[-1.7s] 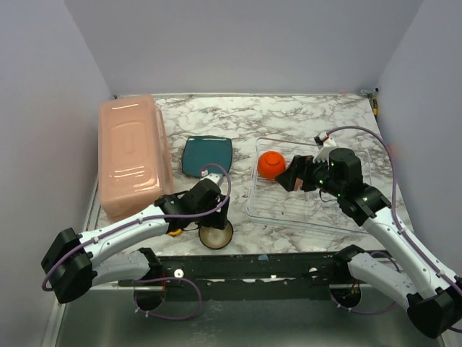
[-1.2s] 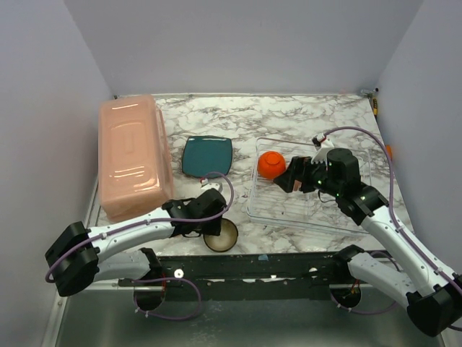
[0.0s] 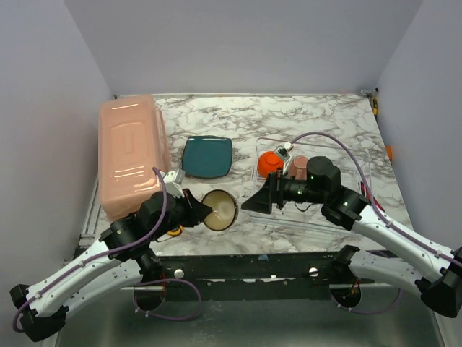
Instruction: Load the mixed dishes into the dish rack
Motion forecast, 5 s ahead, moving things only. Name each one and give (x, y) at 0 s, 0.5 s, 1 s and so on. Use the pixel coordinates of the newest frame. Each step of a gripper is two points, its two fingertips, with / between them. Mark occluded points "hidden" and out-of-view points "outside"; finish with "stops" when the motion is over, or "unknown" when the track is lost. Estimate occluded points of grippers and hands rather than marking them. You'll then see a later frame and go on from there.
dark bowl with beige interior: (219, 210) (222, 202) (224, 198) (225, 200) (224, 201) (242, 190) (270, 185) (287, 193) (286, 193) (283, 191) (277, 190)
robot's left gripper: (210, 209)/(211, 209) (212, 201)/(213, 201) (218, 200)/(219, 200) (219, 201)/(220, 201) (216, 201)/(222, 199) (192, 184)/(212, 183) (166, 142)/(197, 148) (168, 151)/(197, 159) (171, 150)/(199, 158) stops
robot's right gripper: (243, 203)/(252, 197) (235, 205)/(242, 205) (233, 202)/(239, 203) (232, 202)/(237, 203) (231, 202)/(235, 204) (238, 194)/(247, 195) (270, 182)/(289, 181) (279, 192)/(298, 189) (277, 193)/(295, 188) (276, 192)/(294, 187) (266, 193)/(289, 187)

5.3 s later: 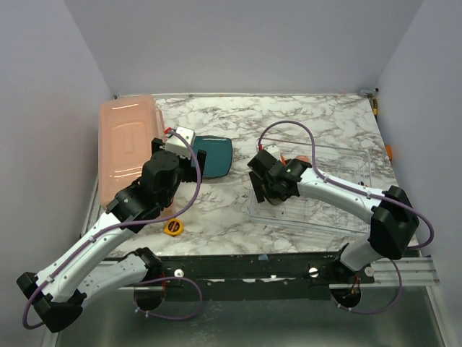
dark bowl with beige interior: (274, 190) (274, 191) (273, 192) (269, 194) (268, 192) (269, 189) (270, 181) stops
orange bowl: (271, 165) (271, 165) (271, 165) (271, 165) (272, 163) (274, 159) (274, 154) stops
pink mug: (297, 171) (297, 171) (297, 171) (297, 171) (298, 170) (300, 166) (298, 162) (298, 162) hidden (298, 162) (298, 162)
robot's left gripper: (173, 151)/(201, 159) (174, 151)/(202, 159) (175, 151)/(202, 159) (175, 152)/(202, 160) (175, 152)/(202, 160) (176, 152)/(203, 161) (177, 153)/(204, 161) (179, 153)/(205, 162) (179, 153)/(205, 162) (192, 157)/(216, 167) (210, 165)/(233, 171)
robot's right gripper: (264, 195)/(289, 187) (264, 195)/(288, 187) (264, 197)/(288, 187) (263, 196)/(287, 186) (268, 198)/(286, 196) (270, 195)/(284, 193) (270, 188)/(285, 183) (266, 180)/(288, 178) (271, 174)/(293, 176) (271, 171)/(291, 170) (271, 183)/(291, 182)

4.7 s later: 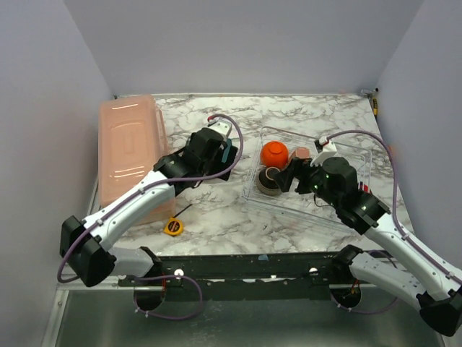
robot's left gripper: (204, 158)/(227, 167) (213, 168)/(234, 175) (218, 171)/(234, 178) (220, 168)/(228, 173) (223, 170)/(223, 170) (214, 166)/(224, 170) (194, 155)/(213, 155) (181, 139)/(203, 136) (187, 151)/(196, 150) (188, 154)/(195, 153) (188, 152)/(199, 151)
robot's right gripper: (274, 175)/(294, 173) (271, 184)/(291, 183) (272, 184)/(291, 183) (271, 185)/(291, 183) (268, 187)/(287, 186) (262, 183)/(280, 185) (244, 161)/(262, 164) (213, 140)/(230, 146) (215, 148)/(231, 154) (214, 149)/(233, 151) (216, 145)/(233, 146)

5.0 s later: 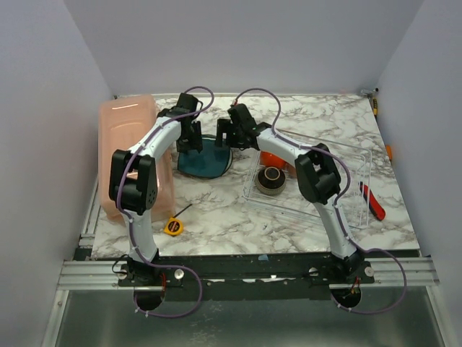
teal square plate: (204, 156) (203, 157) (202, 159) (201, 159) (199, 159) (199, 159) (199, 157) (199, 157) (197, 158) (196, 155) (227, 142)
robot's left gripper: (188, 152)/(199, 151) (193, 145)/(204, 144) (192, 144)/(207, 144) (207, 158)/(228, 163) (210, 171)/(224, 179) (210, 172)/(215, 175) (210, 171)/(211, 171) (213, 170)/(213, 170) (212, 171)/(212, 171) (204, 167)/(215, 174) (195, 126)/(220, 135)
robot's right gripper: (215, 145)/(233, 146) (219, 148)/(225, 148) (224, 144)/(224, 144) (225, 147)/(225, 147) (226, 151)/(226, 151) (226, 149)/(226, 149) (225, 145)/(228, 146) (214, 150)/(224, 156) (208, 158)/(214, 162) (210, 158)/(211, 158) (238, 142)/(239, 142)

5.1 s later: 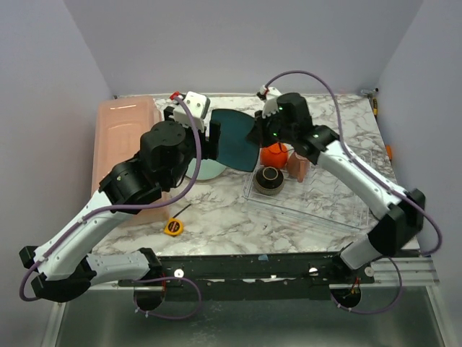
teal square plate: (235, 140) (298, 151) hidden hidden hidden hidden hidden hidden (322, 170) (324, 170) (325, 177)
robot's left gripper: (193, 122)/(219, 131) (186, 126)/(211, 134) (188, 129)/(212, 137) (190, 130)/(214, 138) (193, 131)/(216, 139) (194, 131)/(217, 140) stops
robot's right gripper: (248, 137)/(248, 137) (316, 139)/(317, 138) (350, 160)/(351, 159) (353, 179)/(353, 178) (350, 182)/(351, 181) (338, 181)/(339, 180) (329, 179)/(329, 178) (330, 181)/(333, 166) (336, 167)/(343, 149) (337, 169)/(346, 149) (329, 183)/(334, 167)

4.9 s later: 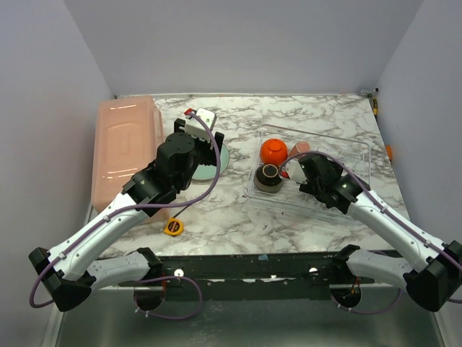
teal square plate: (325, 177) hidden hidden hidden hidden (318, 147) (308, 152) (307, 155) (306, 155) (306, 159) (317, 168)
robot's left gripper: (196, 132)/(219, 140) (196, 132)/(219, 140) (197, 133)/(220, 141) (198, 133)/(221, 142) (198, 133)/(221, 142) (224, 142)/(243, 156) (264, 181)/(275, 207) (287, 171)/(296, 191) (302, 163)/(304, 166) (302, 172)/(304, 175) (302, 174)/(303, 177)
robot's right gripper: (329, 182)/(335, 165) (327, 179)/(328, 177) (333, 172)/(333, 170) (341, 163)/(342, 161) (333, 157)/(335, 155) (333, 144)/(335, 144) (321, 156)/(324, 156) (317, 161)/(320, 162) (317, 162)/(320, 163) (315, 152)/(332, 158) (353, 136)/(377, 136)

